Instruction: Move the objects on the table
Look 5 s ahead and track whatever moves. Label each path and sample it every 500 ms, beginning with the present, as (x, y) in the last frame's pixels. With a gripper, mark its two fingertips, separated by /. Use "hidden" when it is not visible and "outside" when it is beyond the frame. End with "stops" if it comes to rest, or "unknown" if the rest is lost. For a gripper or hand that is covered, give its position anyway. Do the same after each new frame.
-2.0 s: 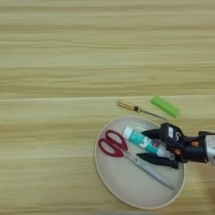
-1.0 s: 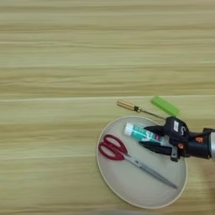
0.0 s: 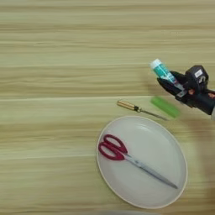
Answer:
teal and white glue stick: (169, 78) (183, 83) (191, 87) (191, 91) (190, 96) (186, 98) (180, 100) (177, 100) stops
black robot gripper: (157, 79)/(169, 71) (173, 83)/(185, 76) (182, 87)/(194, 80) (180, 91)/(193, 84) (178, 95)/(192, 88) (171, 79)/(198, 66) (163, 82)/(191, 69) (150, 87)/(177, 74) (143, 118)/(163, 93) (137, 148)/(150, 112) (131, 164)/(142, 125)

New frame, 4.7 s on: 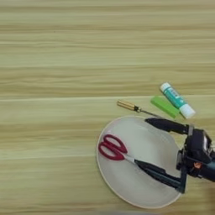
red-handled scissors: (136, 161) (136, 161) (136, 161) (136, 161) (137, 160) (137, 159) (138, 155) (146, 132) (154, 105) (178, 90) (212, 84)
black robot gripper: (134, 161)/(144, 120) (129, 167)/(140, 128) (124, 173)/(135, 136) (120, 175)/(130, 142) (120, 171)/(128, 145) (122, 163)/(128, 145) (125, 157)/(129, 147) (134, 133)/(138, 125) (144, 104)/(150, 98) (169, 90)/(175, 84) (203, 84)/(211, 79)

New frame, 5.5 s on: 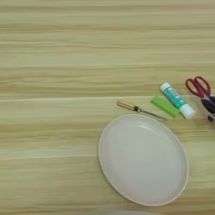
red-handled scissors: (209, 101) (207, 108) (205, 107) (203, 106) stops
black robot gripper: (201, 100)/(208, 96) (200, 108)/(207, 104) (198, 106)/(207, 102) (196, 101)/(211, 95) (192, 79)/(213, 68) (177, 86)/(200, 69) (159, 100)/(181, 77) (142, 137)/(155, 103) (129, 157)/(137, 118) (120, 171)/(125, 131) (111, 171)/(116, 133)

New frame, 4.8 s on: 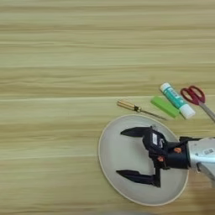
round beige plate: (143, 160) (140, 163) (128, 151) (117, 139) (110, 134) stops
black robot gripper: (116, 171)/(120, 133) (105, 169)/(110, 132) (92, 153)/(100, 119) (83, 139)/(94, 109) (76, 130)/(89, 101) (82, 105)/(98, 78) (108, 82)/(129, 62) (138, 78)/(162, 64) (162, 87)/(188, 75) (176, 95)/(202, 84) (178, 103)/(197, 93)

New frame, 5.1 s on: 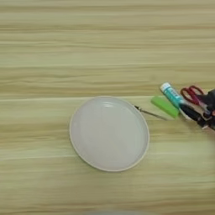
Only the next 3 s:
teal and white glue stick: (177, 100) (179, 99) (179, 97) (168, 76) (136, 91) (116, 110) (105, 132)
black robot gripper: (179, 104)/(196, 95) (180, 111)/(193, 103) (180, 107)/(192, 100) (168, 90)/(181, 82) (139, 105)/(149, 93) (122, 124)/(129, 110) (112, 145)/(117, 131)

